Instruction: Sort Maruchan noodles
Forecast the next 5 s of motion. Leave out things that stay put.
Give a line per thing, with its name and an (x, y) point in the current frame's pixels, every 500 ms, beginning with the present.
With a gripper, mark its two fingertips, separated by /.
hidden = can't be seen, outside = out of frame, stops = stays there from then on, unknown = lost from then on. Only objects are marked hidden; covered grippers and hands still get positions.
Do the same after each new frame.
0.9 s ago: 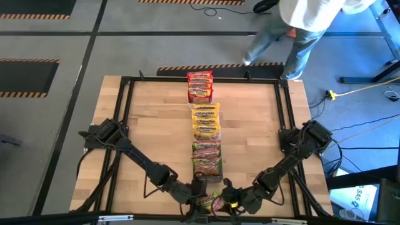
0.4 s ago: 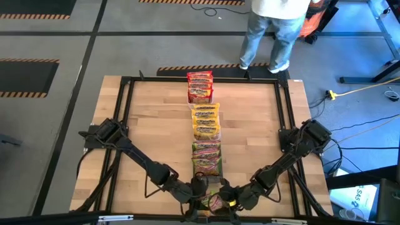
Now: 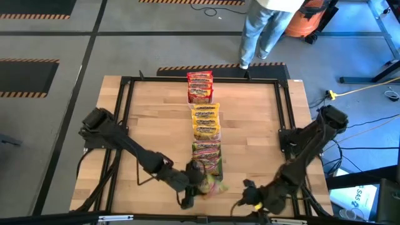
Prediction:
green Maruchan noodle packet: (211, 184) (210, 156) (208, 163) (206, 165) stops
robot's left gripper: (206, 190)/(206, 197) (206, 165)/(206, 171) (203, 170)/(203, 176) (203, 175)/(203, 181) (202, 175)/(202, 183) (200, 166)/(200, 176) (188, 163)/(187, 173) (187, 153)/(187, 161) (183, 139)/(183, 139) (170, 130)/(170, 130) (163, 129)/(163, 129)
robot's right gripper: (241, 219)/(237, 208) (252, 207)/(251, 195) (251, 203)/(251, 192) (251, 204)/(251, 192) (251, 204)/(251, 193) (250, 202)/(250, 191) (243, 182)/(244, 174) (241, 163)/(241, 160) (239, 149)/(239, 149) (243, 135)/(243, 135) (248, 132)/(248, 132)

